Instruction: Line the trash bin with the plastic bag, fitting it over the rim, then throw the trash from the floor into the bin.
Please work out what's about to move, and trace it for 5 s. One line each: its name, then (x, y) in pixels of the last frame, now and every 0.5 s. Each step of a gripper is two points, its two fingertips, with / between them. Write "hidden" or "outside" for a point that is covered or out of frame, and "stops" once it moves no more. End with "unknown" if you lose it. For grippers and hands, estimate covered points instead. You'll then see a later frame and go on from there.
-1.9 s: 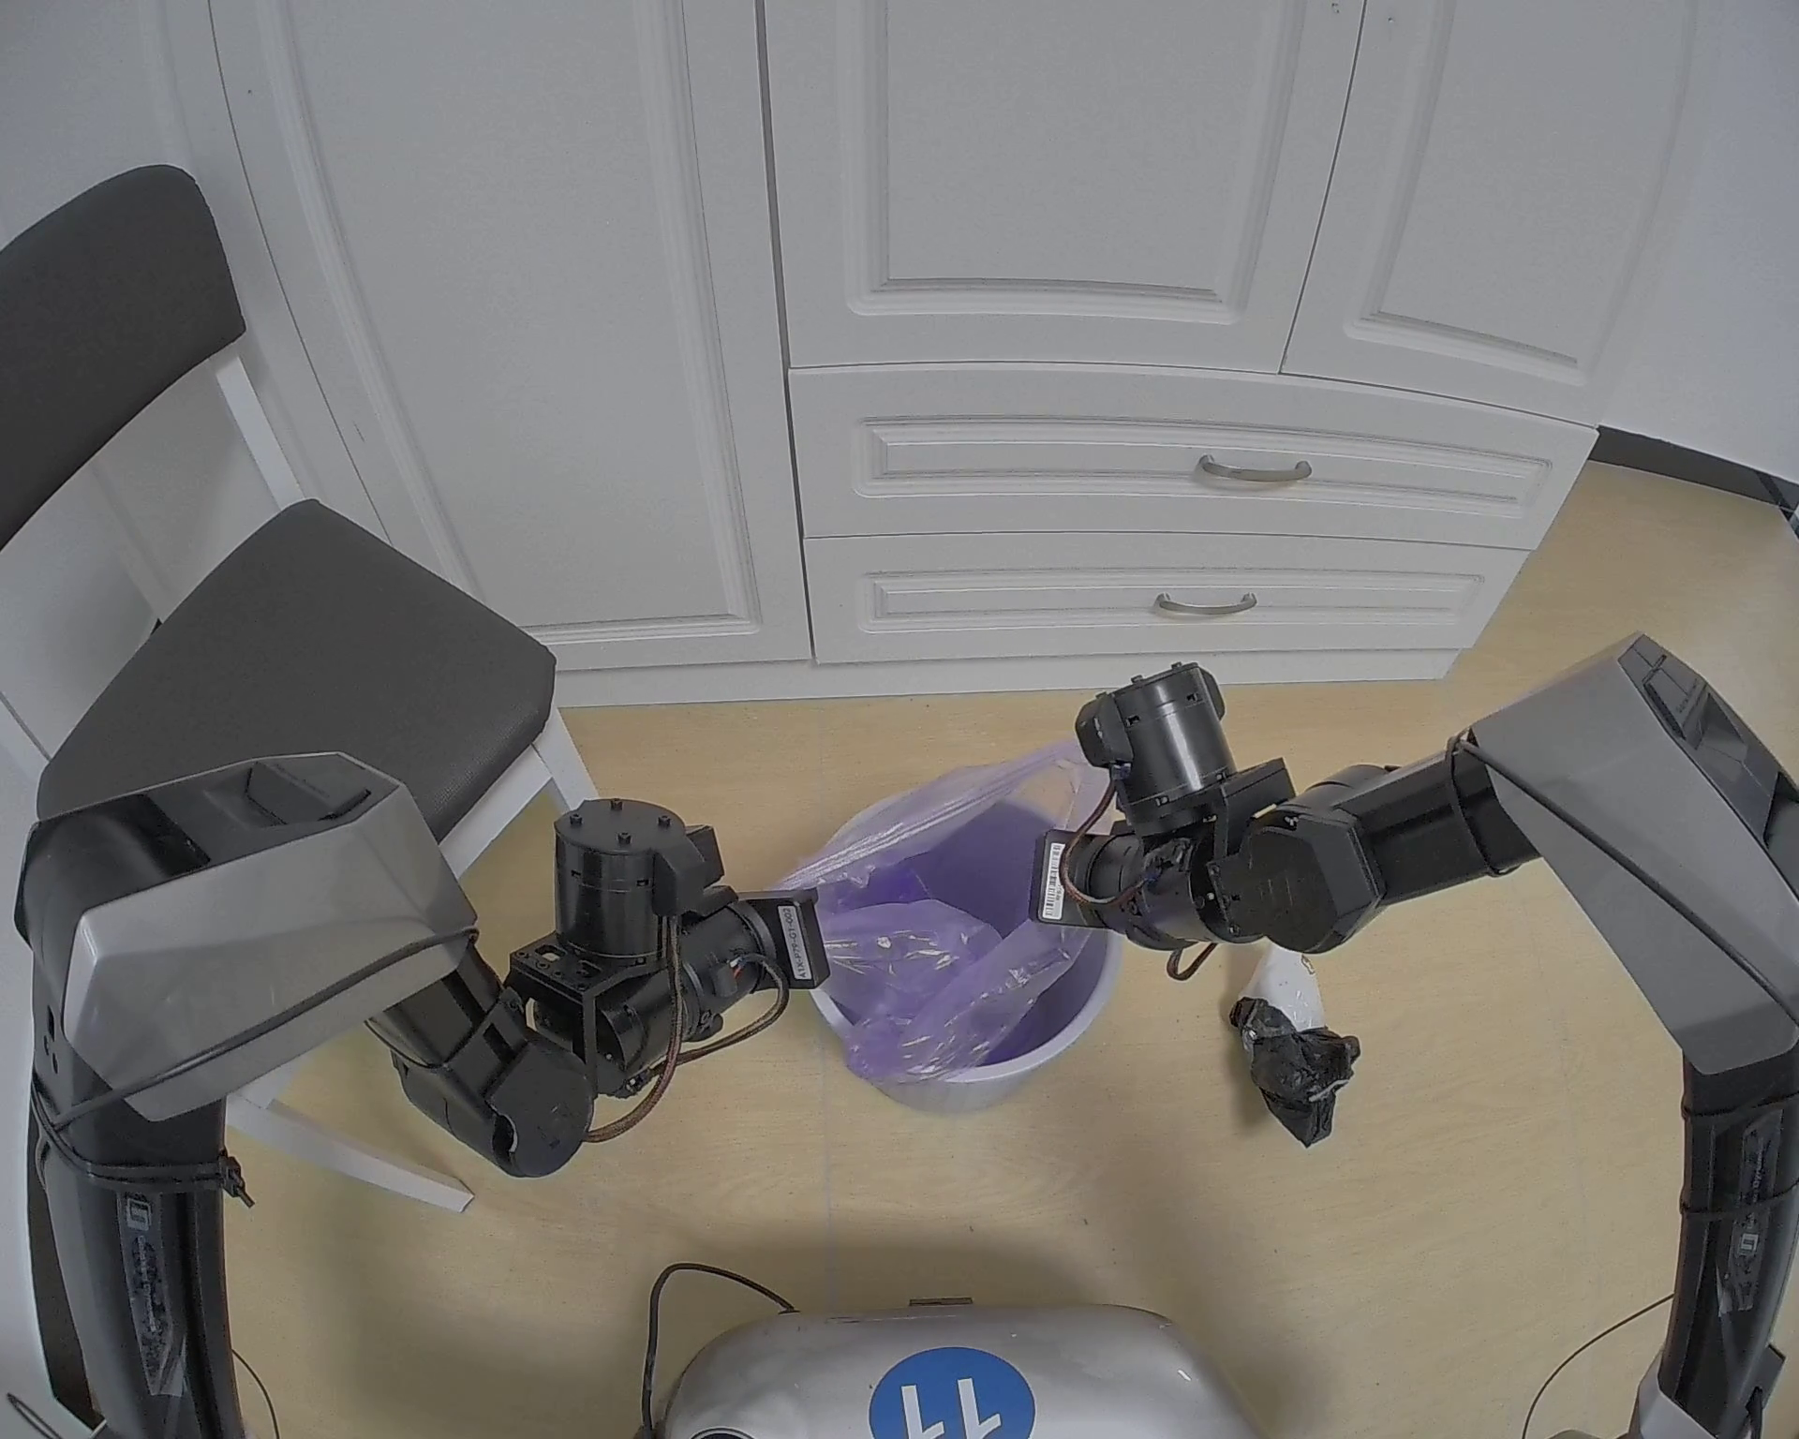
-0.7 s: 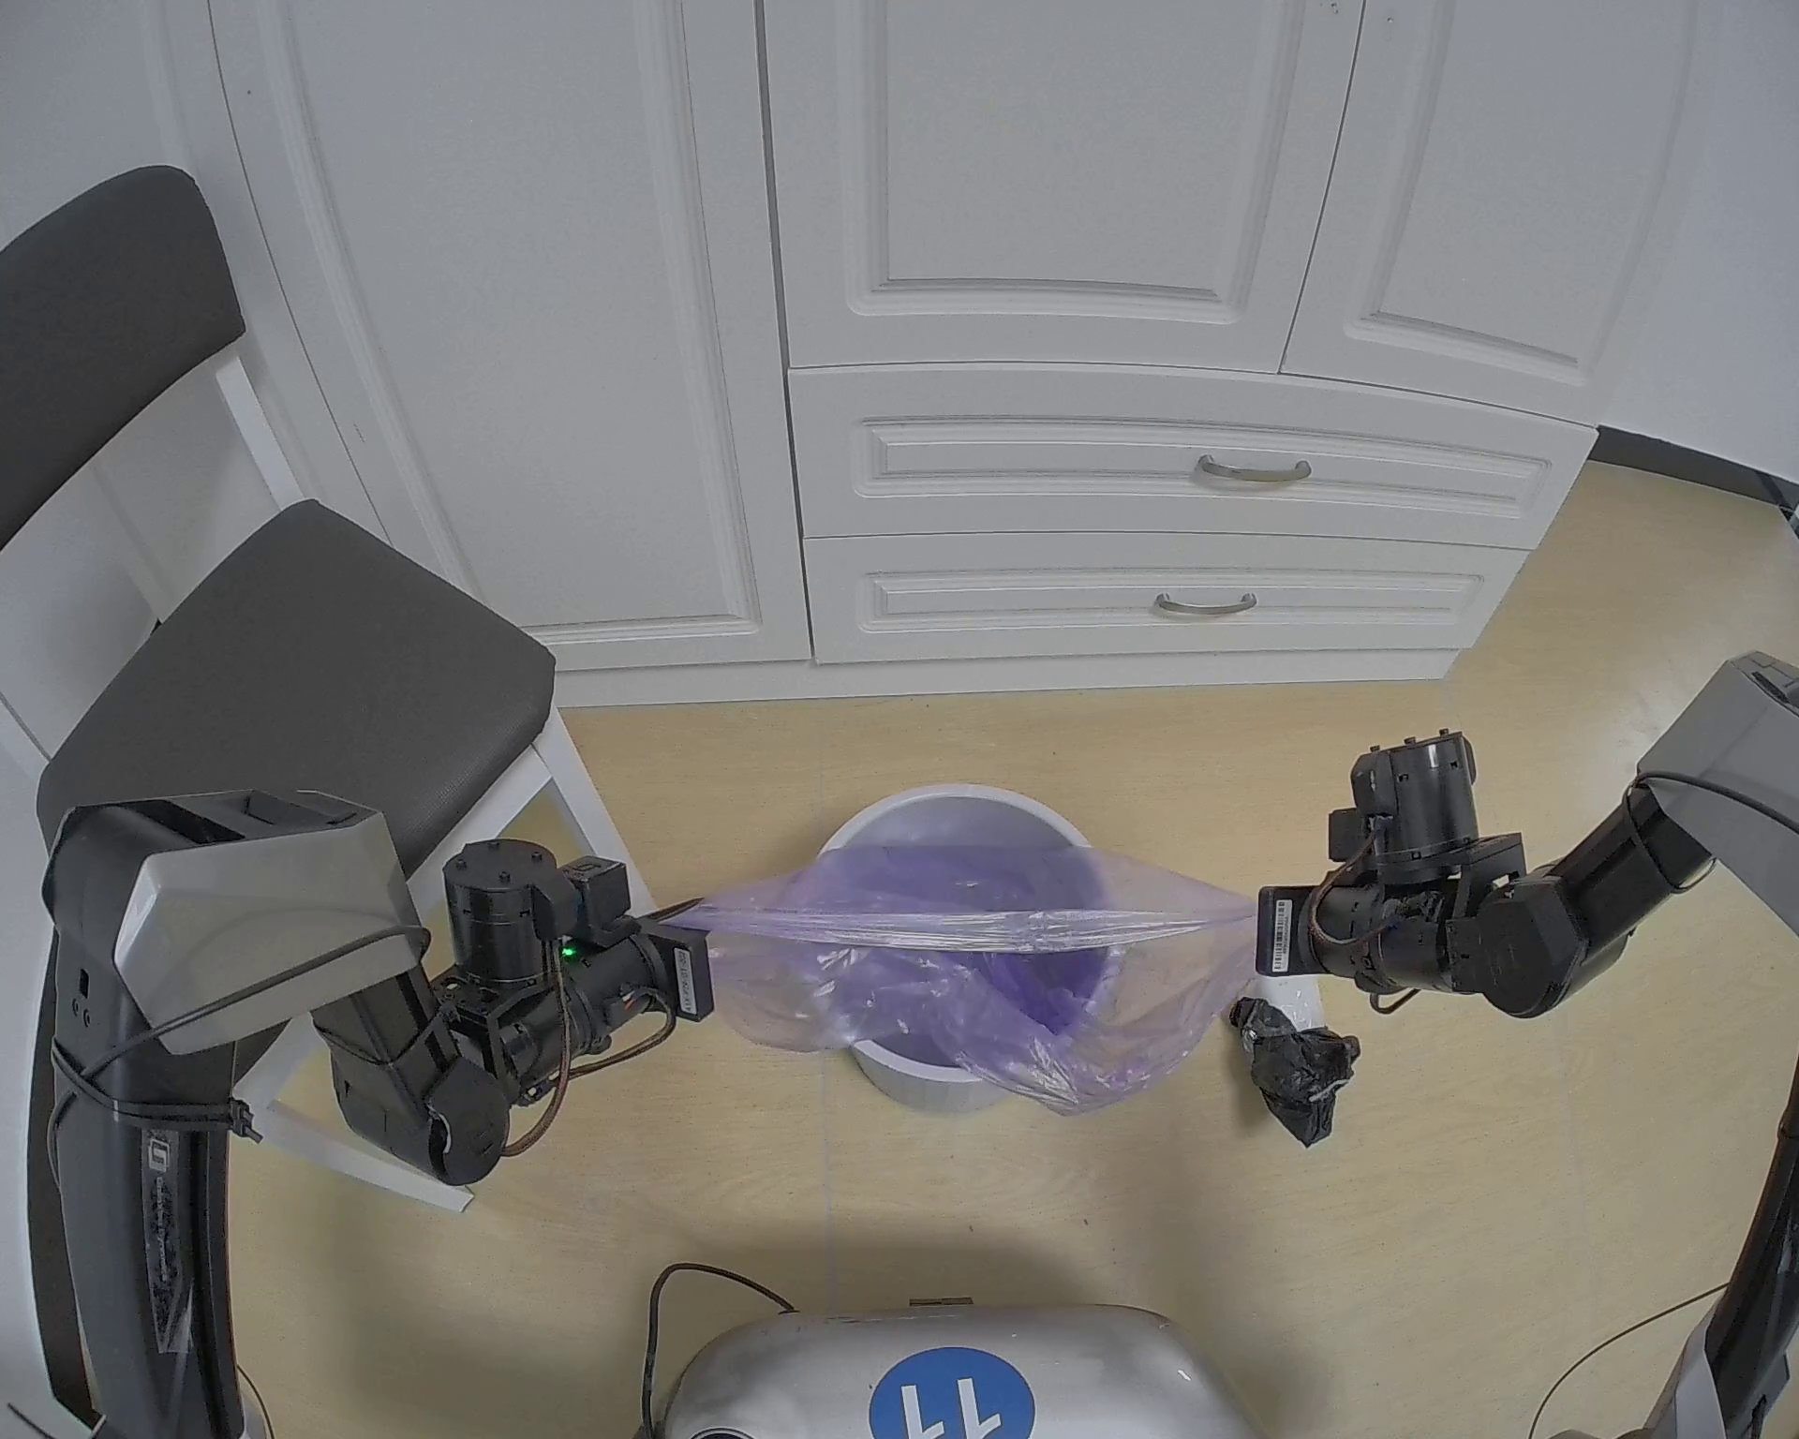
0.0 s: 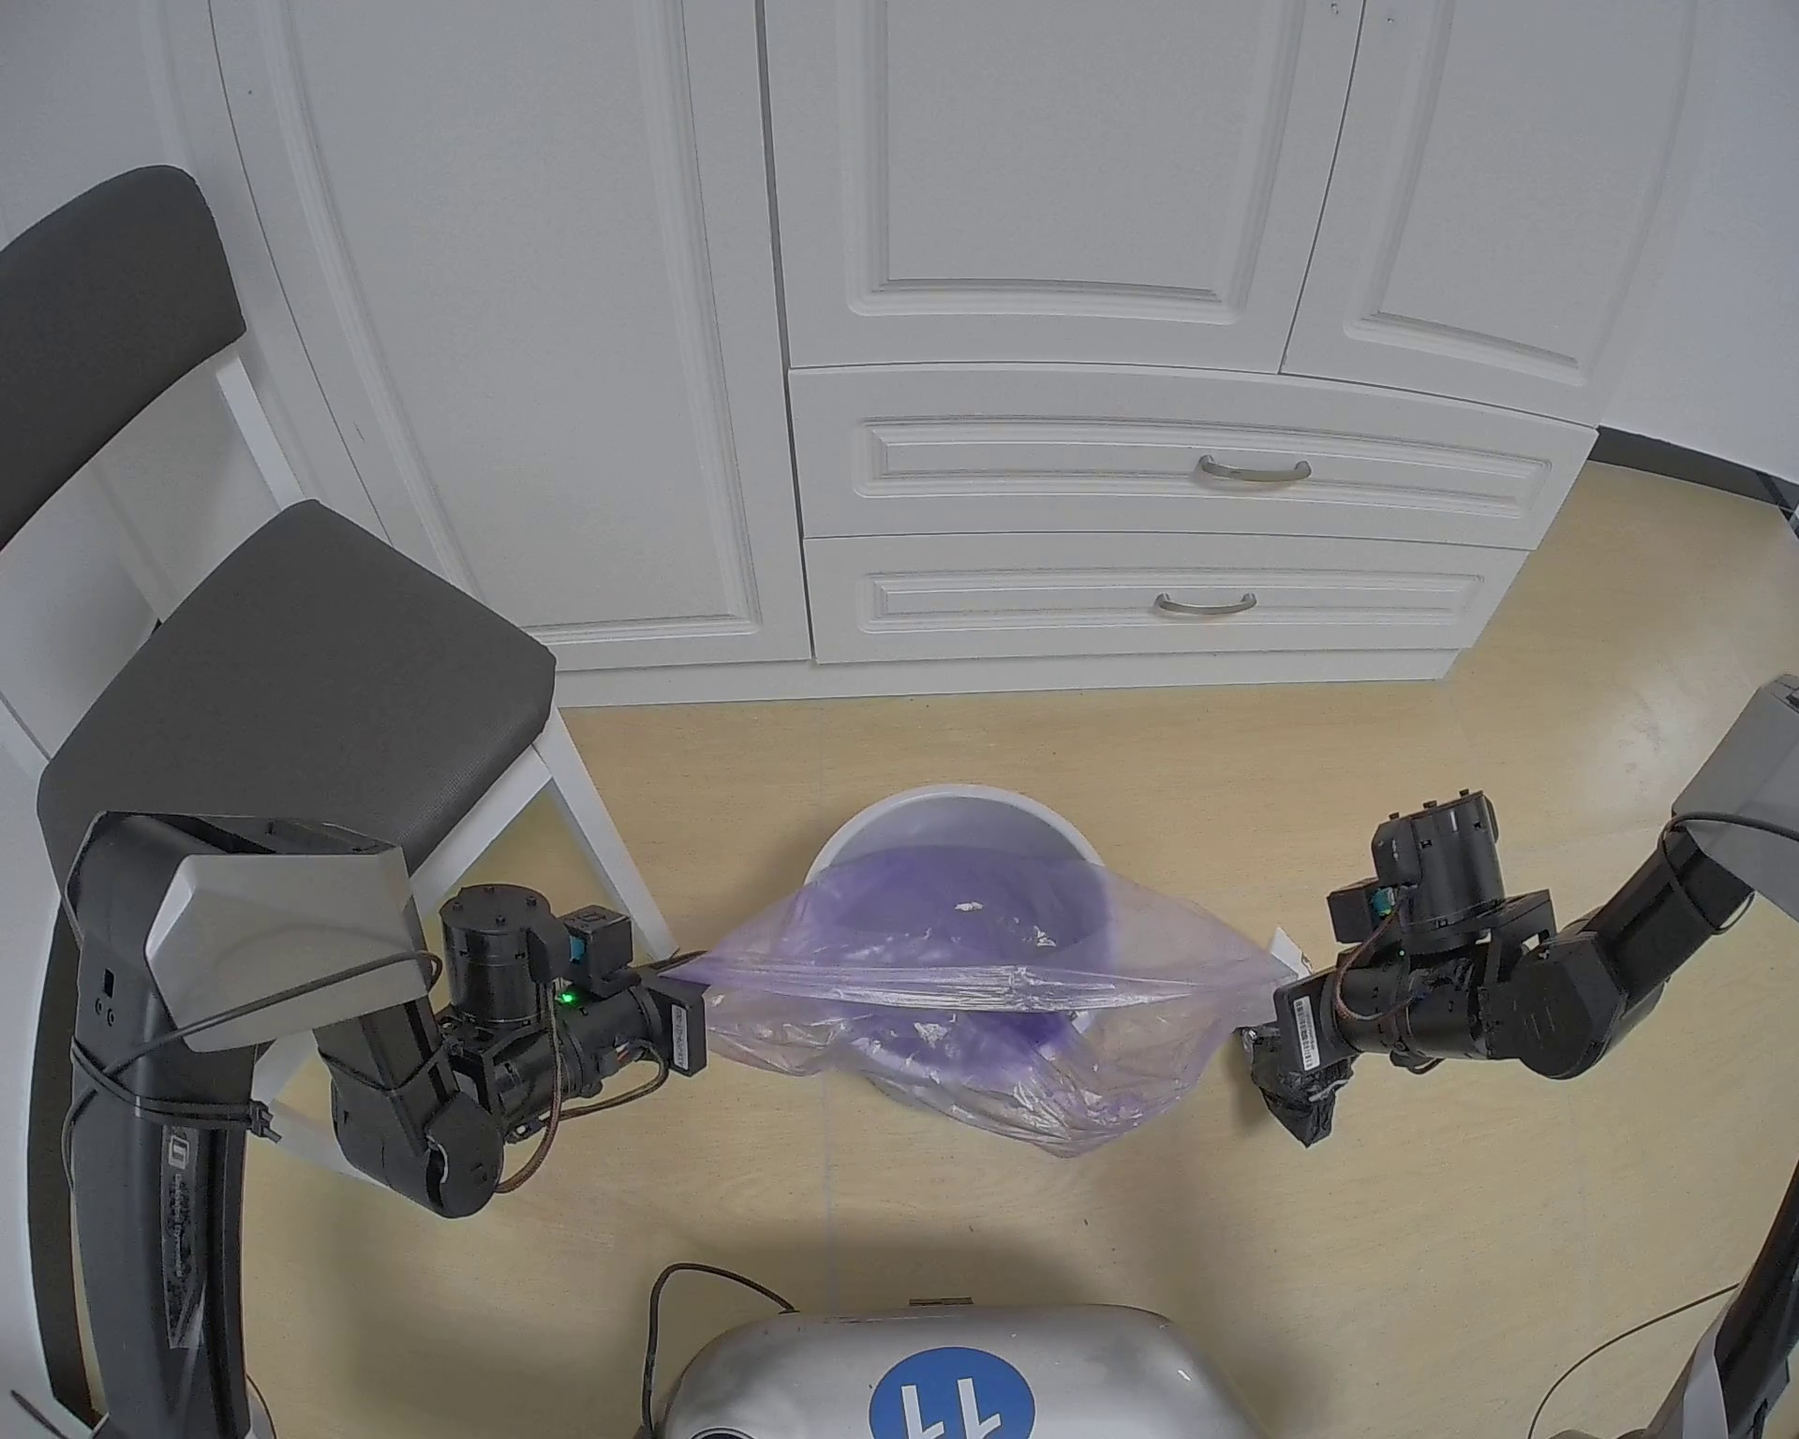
robot's left gripper: (710, 963)/(716, 965) (697, 945)/(704, 947) (744, 940)/(750, 941) (723, 971)/(730, 973) (707, 980)/(713, 983) stops
robot's right gripper: (1286, 1001)/(1292, 999) (1229, 962)/(1235, 960) (1229, 953)/(1235, 952) (1256, 986)/(1262, 984) (1262, 1010)/(1268, 1008) (1233, 1025)/(1308, 996) (1227, 943)/(1340, 895) (1110, 950)/(1194, 831) (1069, 986)/(1145, 868) (1052, 972)/(1128, 861) (1076, 891)/(1083, 882)

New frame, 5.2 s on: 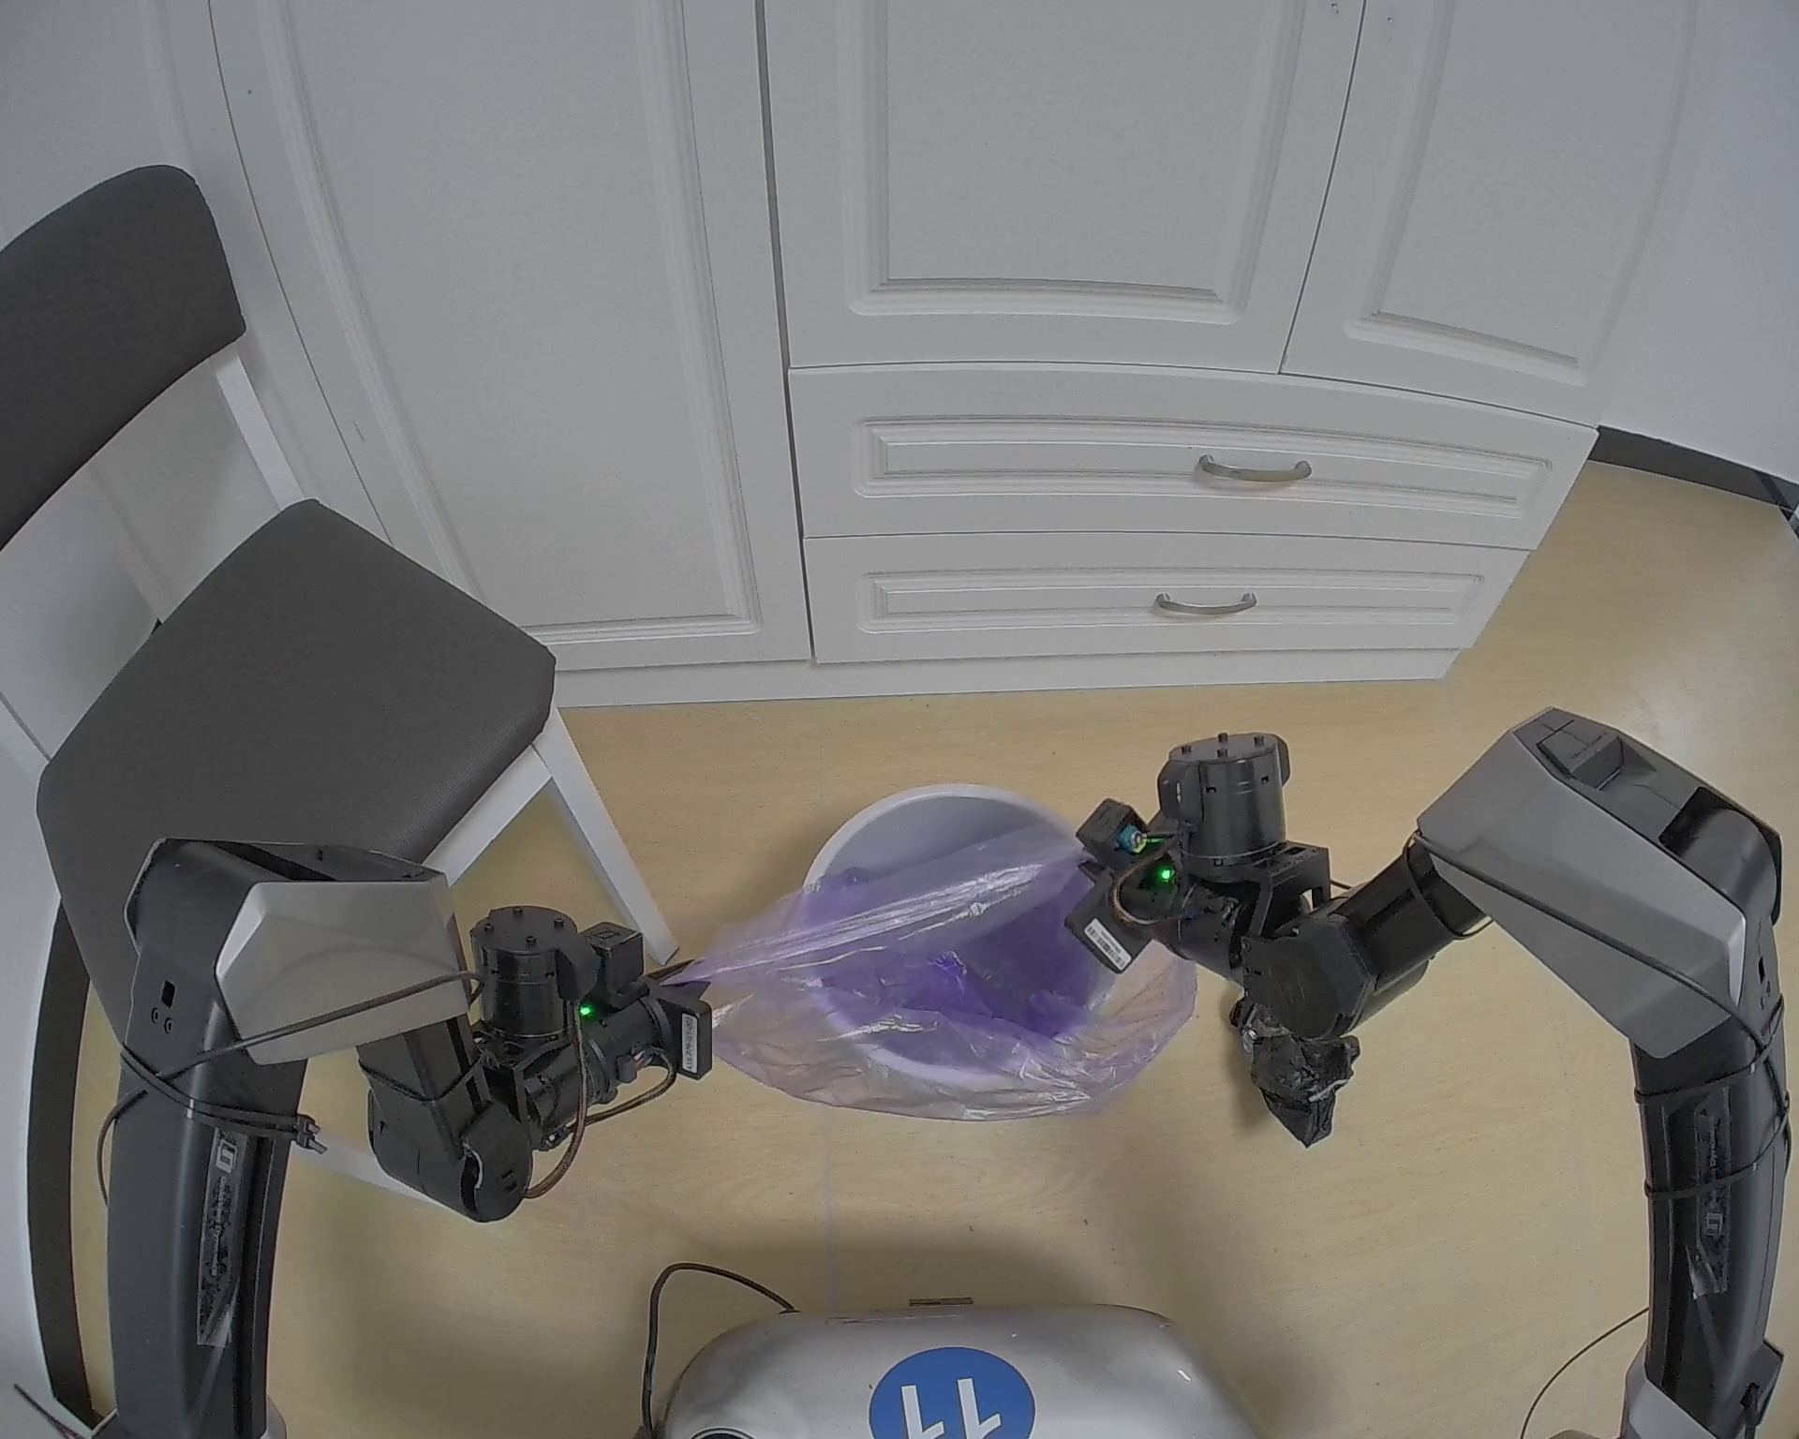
purple plastic bag: (961, 981) (960, 959) (959, 936) (959, 930) (952, 918) (949, 909) (954, 908) (962, 908) stops
robot's left gripper: (701, 971)/(707, 973) (679, 937)/(757, 963) (659, 897)/(777, 937) (679, 880)/(794, 922) (676, 878)/(793, 925) (670, 876)/(793, 927) (683, 885)/(810, 934) (741, 881)/(878, 923) (773, 850)/(910, 883) (694, 829)/(825, 859) (643, 794)/(771, 815)
robot's right gripper: (1084, 857)/(1089, 852) (1067, 797)/(1072, 794) (1051, 746)/(1057, 743) (1043, 728)/(1049, 726) (995, 696)/(1001, 695) (923, 660)/(1038, 649) (941, 778)/(1067, 750) (1027, 927)/(1158, 900) (1093, 891)/(1216, 874) (1126, 904)/(1245, 884) (1166, 935)/(1281, 906)

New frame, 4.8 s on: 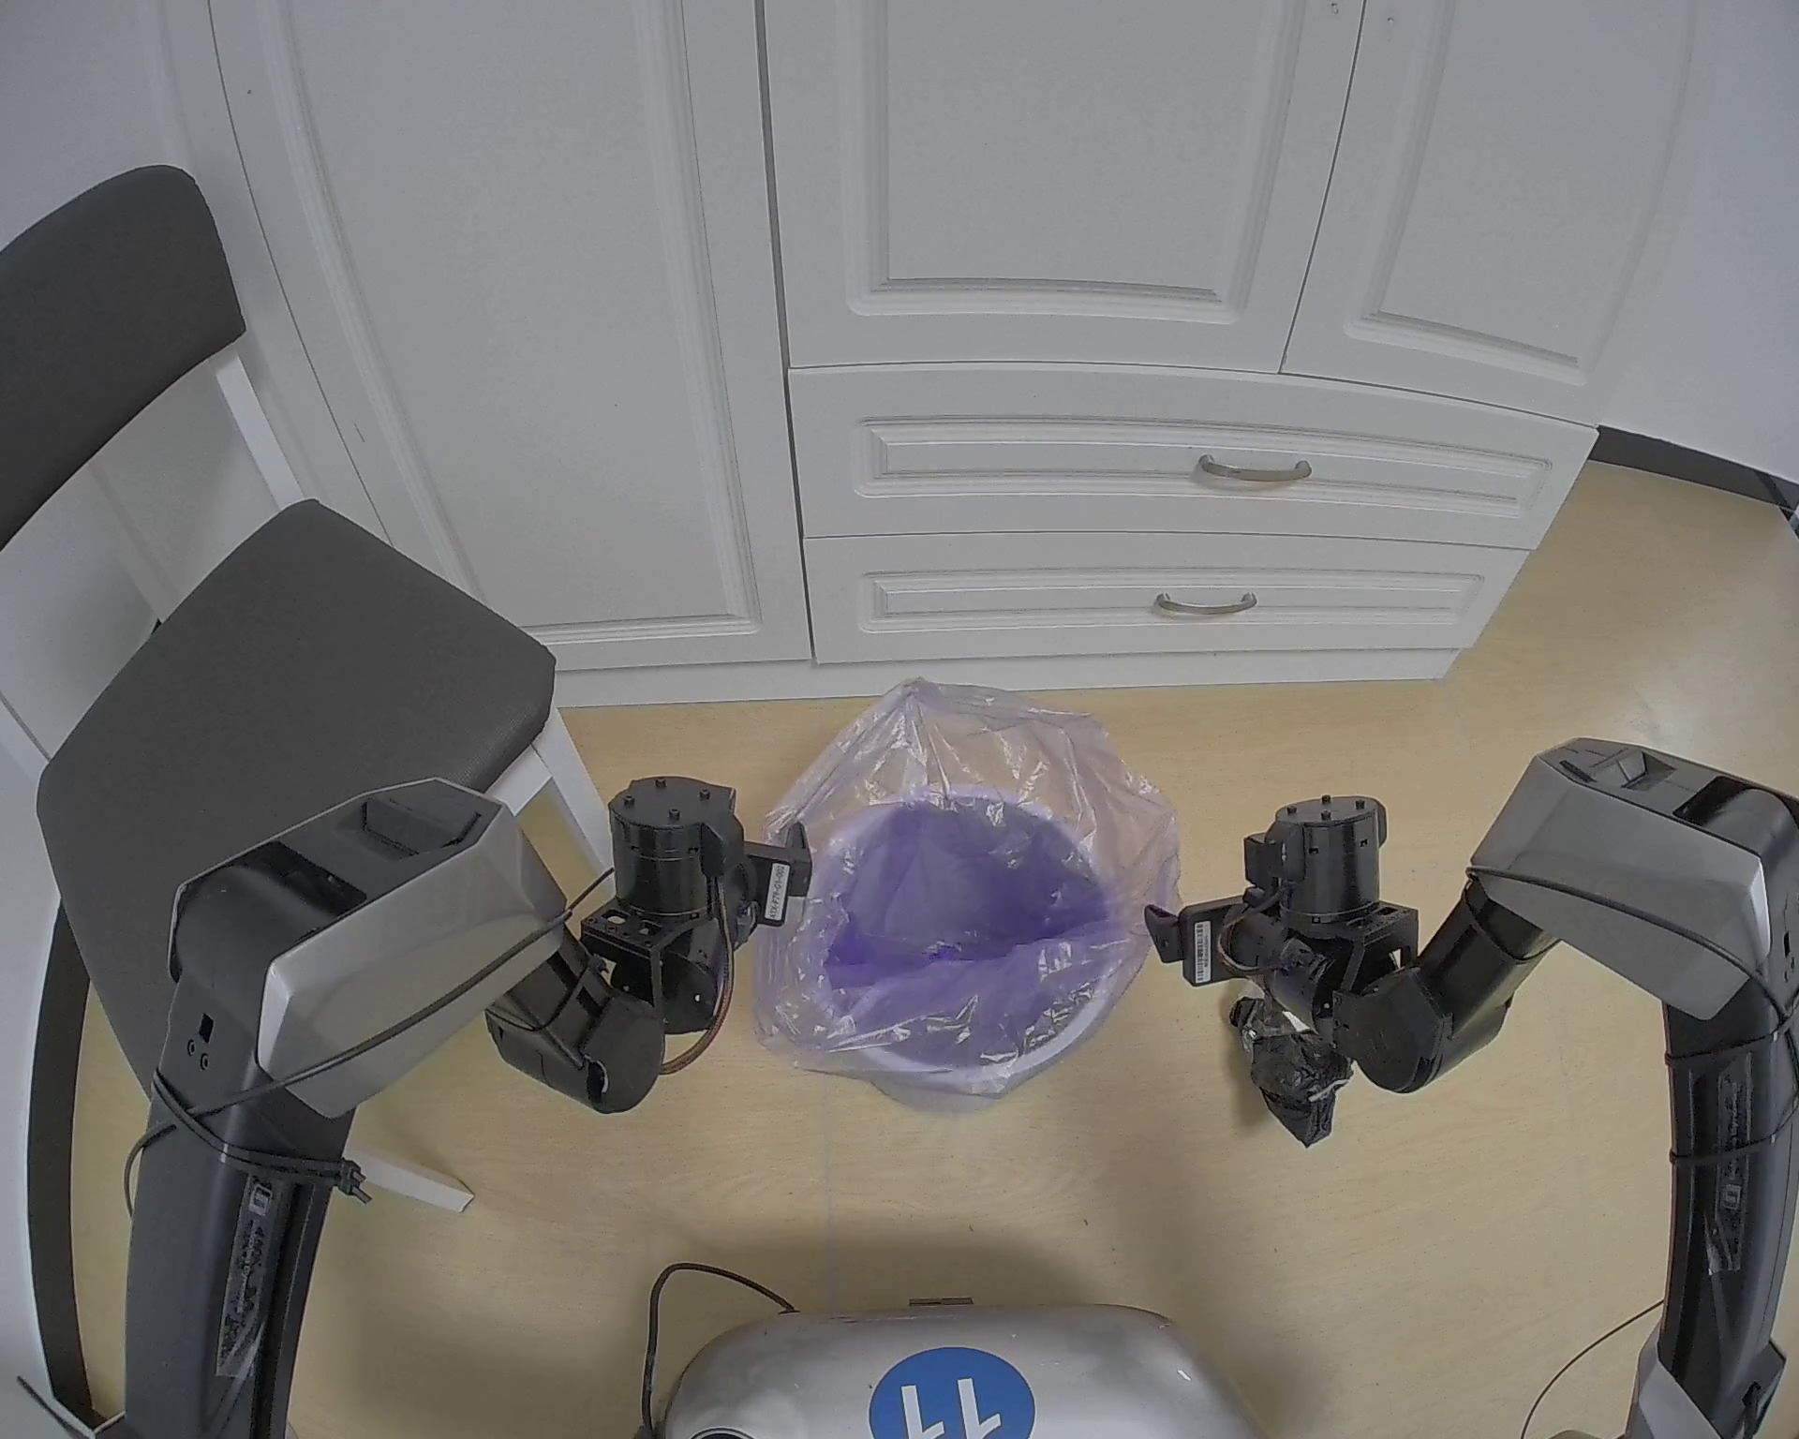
purple plastic bag: (967, 891) (967, 905) (968, 940) (970, 981) (962, 985) (957, 972) (957, 966) stops
robot's left gripper: (661, 806)/(789, 829) (618, 786)/(744, 807) (617, 832)/(741, 865) (613, 866)/(735, 915) (628, 870)/(746, 915) (618, 855)/(735, 890) (616, 857)/(735, 891) (626, 835)/(752, 873) (659, 831)/(786, 868) (687, 815)/(821, 853) (746, 857)/(876, 913)
robot's right gripper: (1154, 910)/(1270, 887) (1169, 960)/(1283, 927) (1172, 1018)/(1285, 962) (1197, 1071)/(1303, 995) (1150, 1058)/(1258, 998) (1156, 1069)/(1261, 1015) (1162, 1076)/(1269, 1013) (1155, 1044)/(1267, 970) (1113, 953)/(1234, 917) (1067, 858)/(1191, 850) (1034, 835)/(1159, 832)

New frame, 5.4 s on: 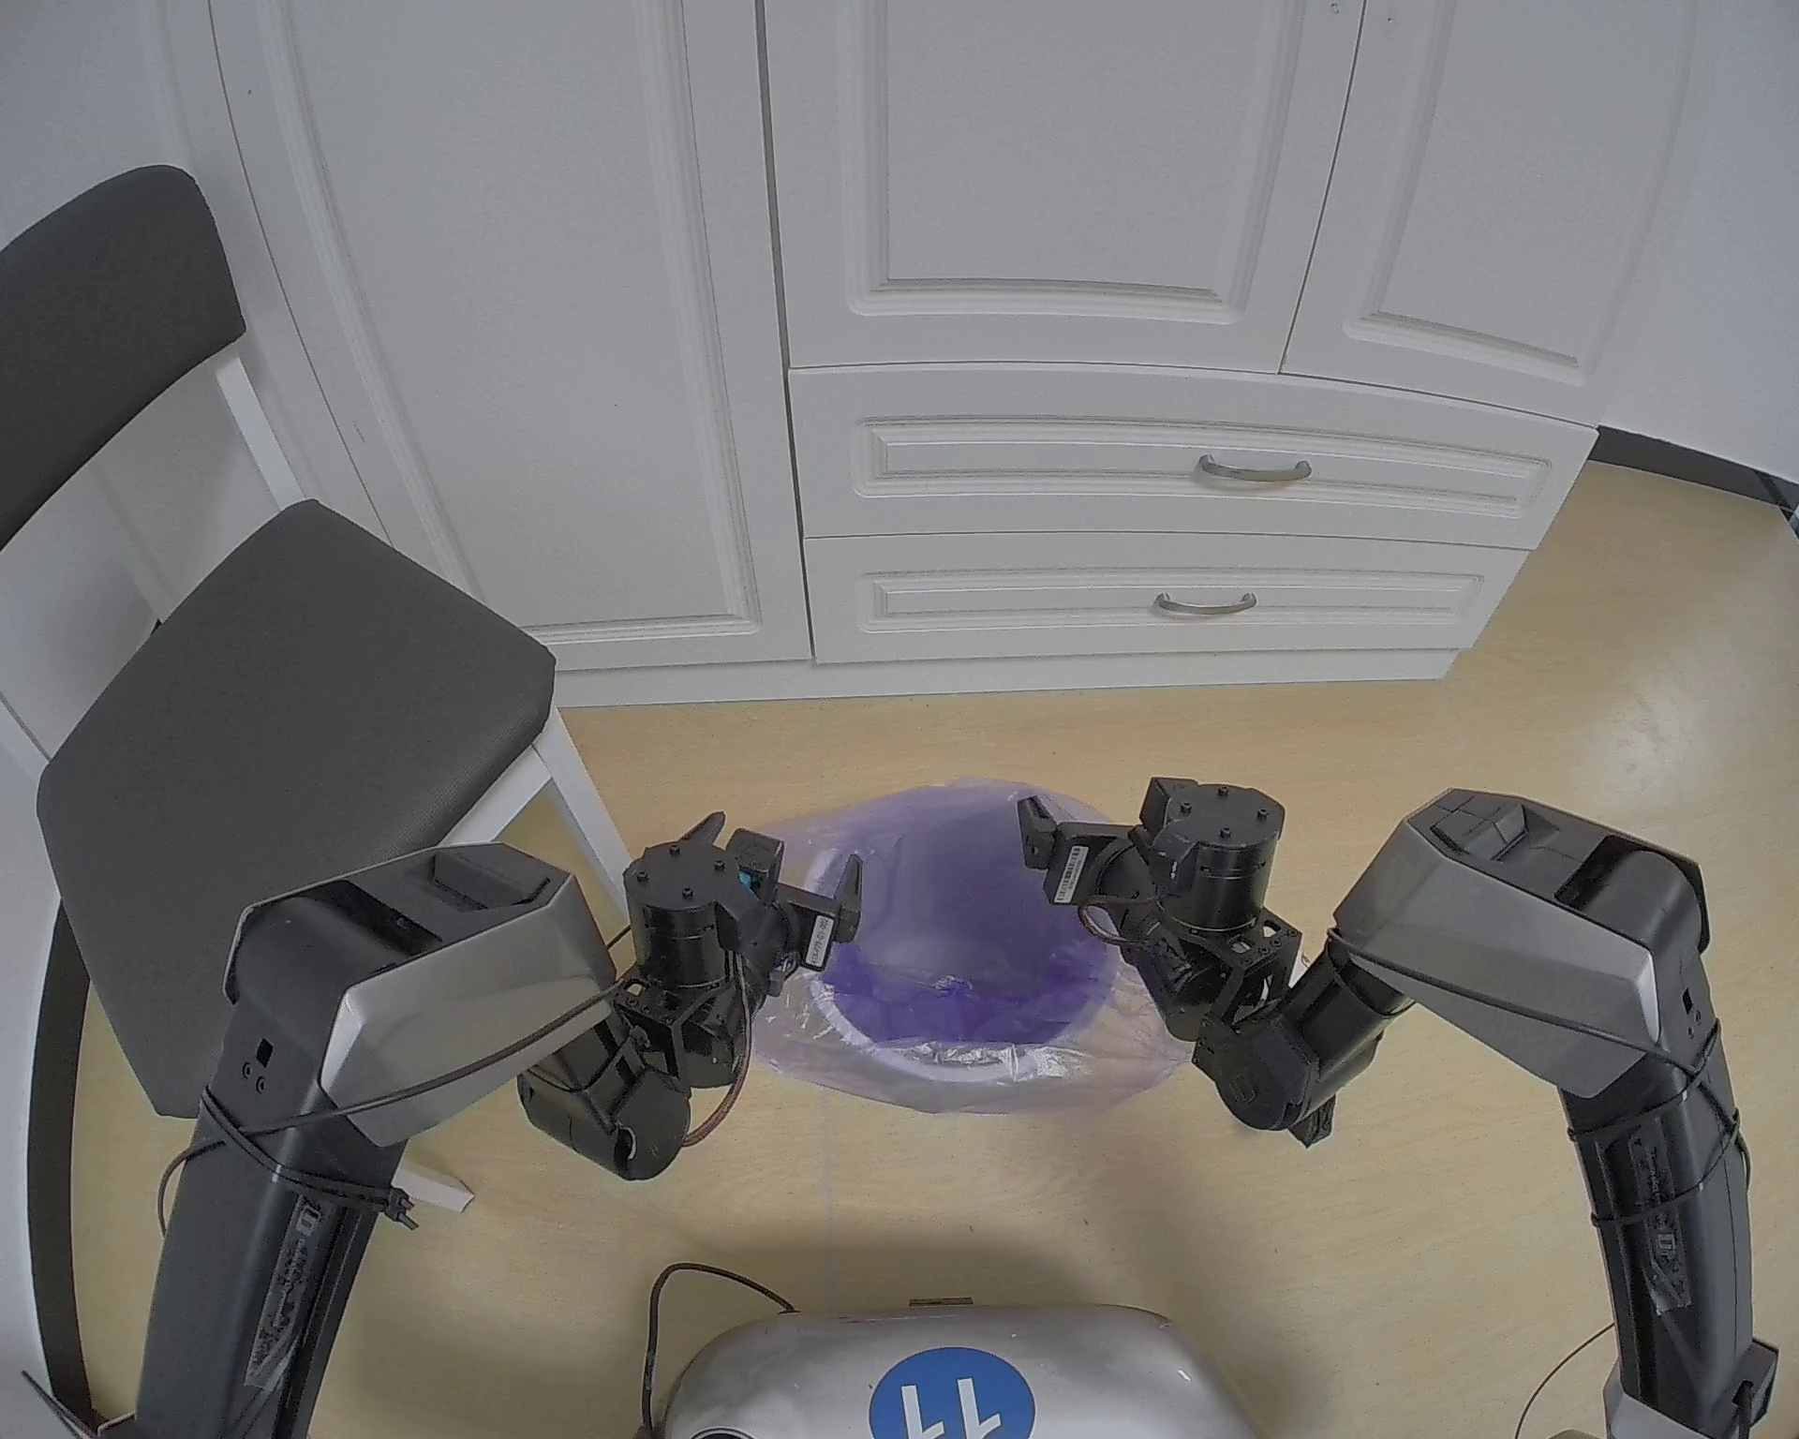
robot's left gripper: (722, 821)/(849, 861) (713, 782)/(842, 805) (702, 764)/(830, 780) (699, 762)/(828, 778) (691, 829)/(823, 847) (712, 840)/(842, 846) (696, 820)/(820, 803) (689, 806)/(808, 781) (686, 802)/(800, 773) (667, 847)/(780, 823) (648, 831)/(769, 813)
robot's right gripper: (1030, 792)/(1154, 800) (1043, 741)/(1161, 762) (1066, 723)/(1177, 752) (1049, 792)/(1171, 808) (1117, 812)/(1236, 828) (1135, 834)/(1251, 852) (1141, 795)/(1249, 827) (1133, 768)/(1233, 812) (1107, 801)/(1201, 843) (1110, 822)/(1203, 863) (1141, 803)/(1240, 839)

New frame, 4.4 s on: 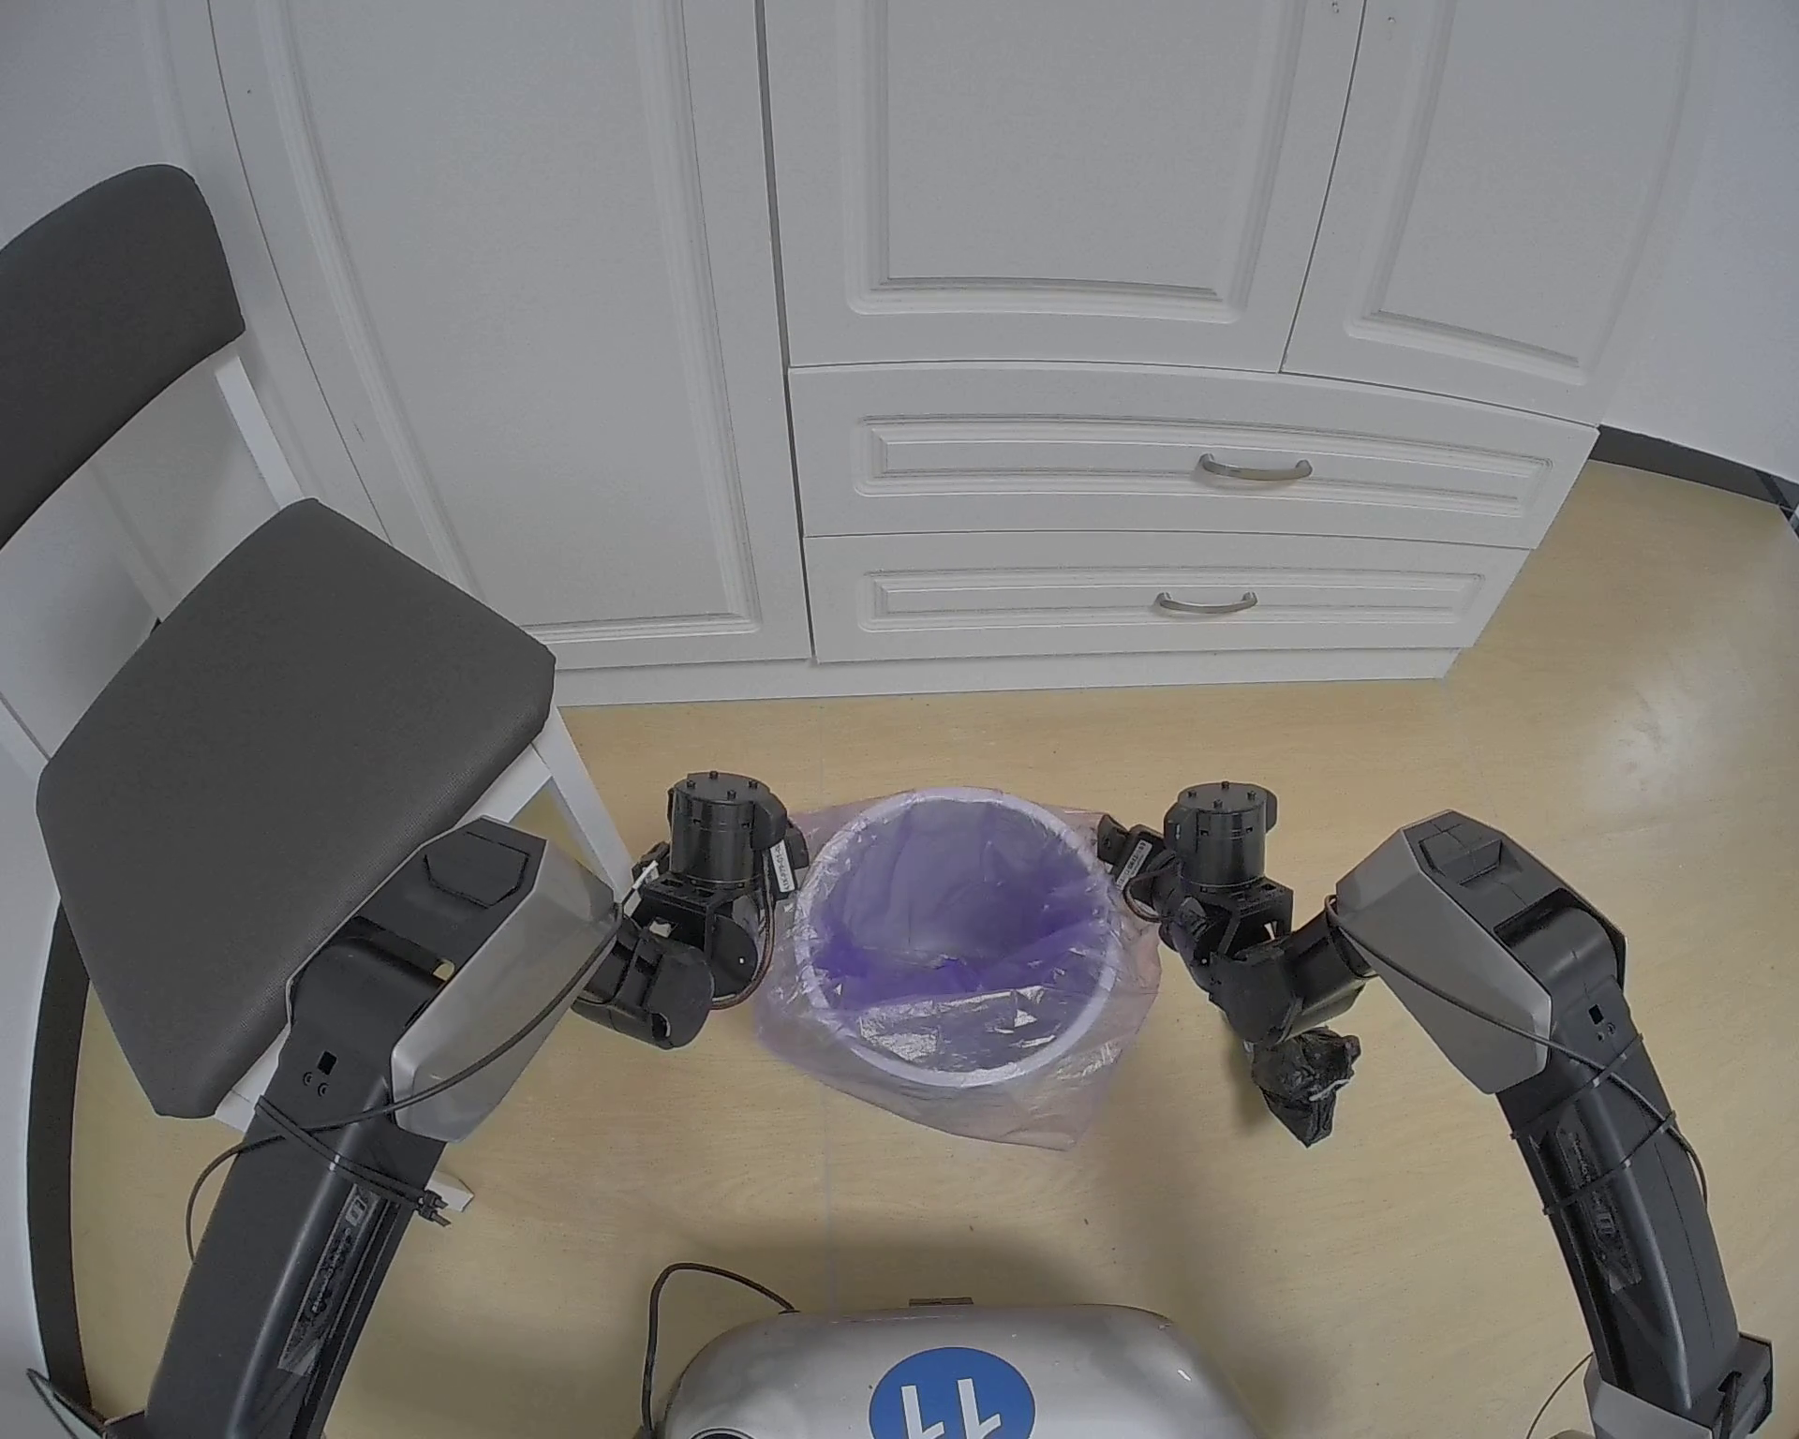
robot's left gripper: (669, 849)/(782, 825) (649, 835)/(767, 814) (649, 823)/(775, 810) (651, 820)/(778, 807) stops
robot's right gripper: (1108, 822)/(1201, 863) (1131, 794)/(1227, 835) (1164, 918)/(1272, 910) (1133, 974)/(1238, 960) (1135, 839)/(1229, 875) (1164, 819)/(1255, 863) (1137, 822)/(1247, 854) (1023, 885)/(1143, 914) (1023, 985)/(1145, 996) (964, 1104)/(1098, 1090) (950, 1153)/(1084, 1128)

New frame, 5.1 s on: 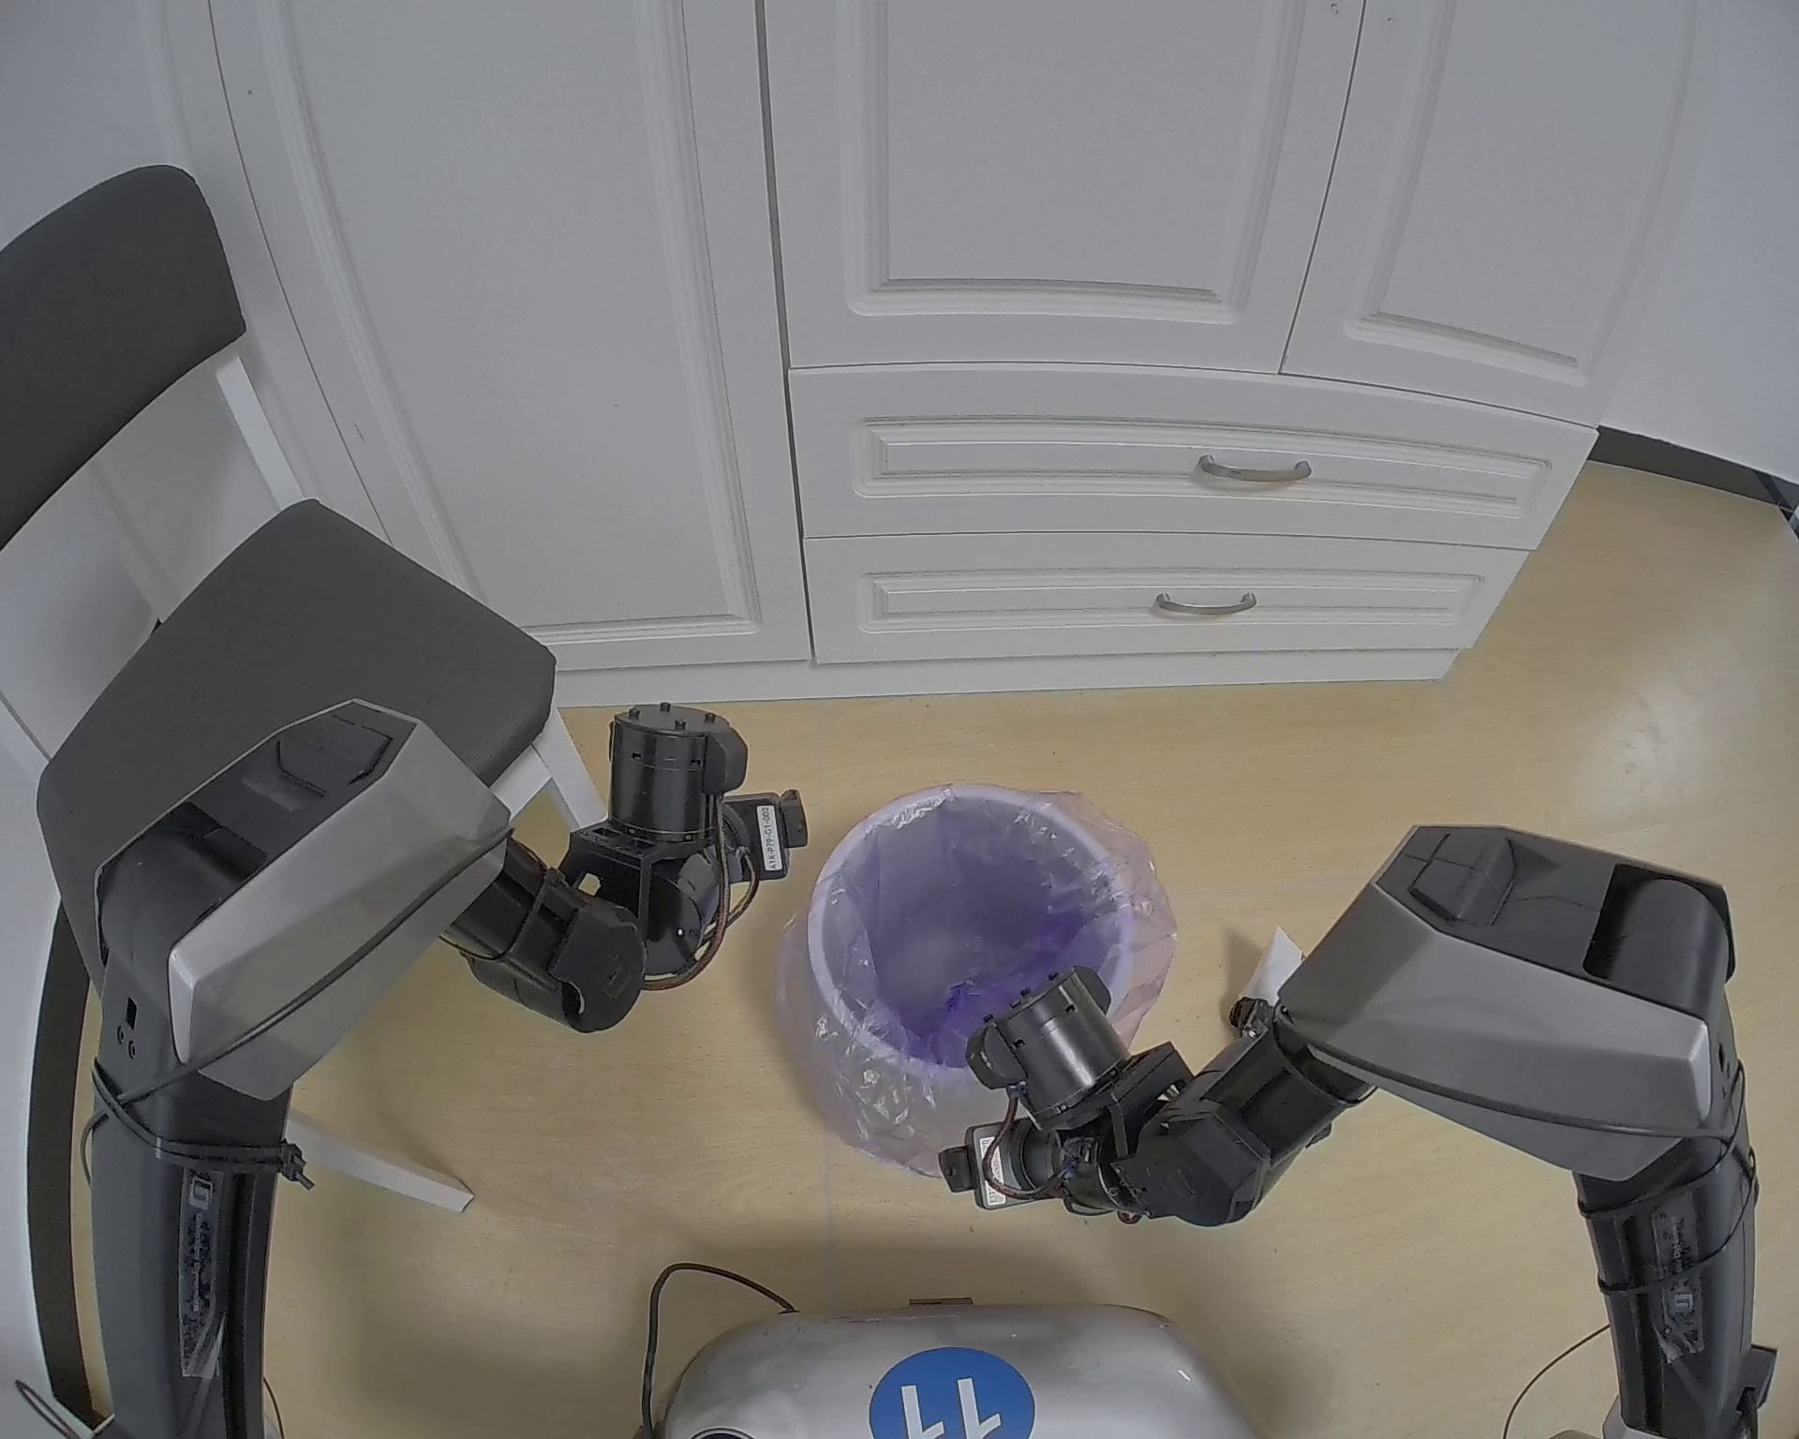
robot's left gripper: (659, 812)/(788, 800) (658, 812)/(788, 800) (658, 812)/(787, 800) (654, 803)/(784, 789) (649, 800)/(779, 786) (651, 802)/(780, 788) (653, 805)/(782, 792) (653, 805)/(782, 792) (668, 833)/(801, 828) (675, 824)/(818, 843) (685, 803)/(840, 833)
robot's right gripper: (953, 1158)/(1085, 1132) (1002, 1123)/(1127, 1104) (1102, 1081)/(1220, 1056) (1186, 1037)/(1297, 1013) (1200, 972)/(1305, 964) (1119, 996)/(1223, 1004) (1110, 953)/(1210, 980) (1106, 872)/(1196, 919) (1122, 875)/(1211, 921) (1152, 901)/(1252, 922) (1220, 937)/(1321, 907)

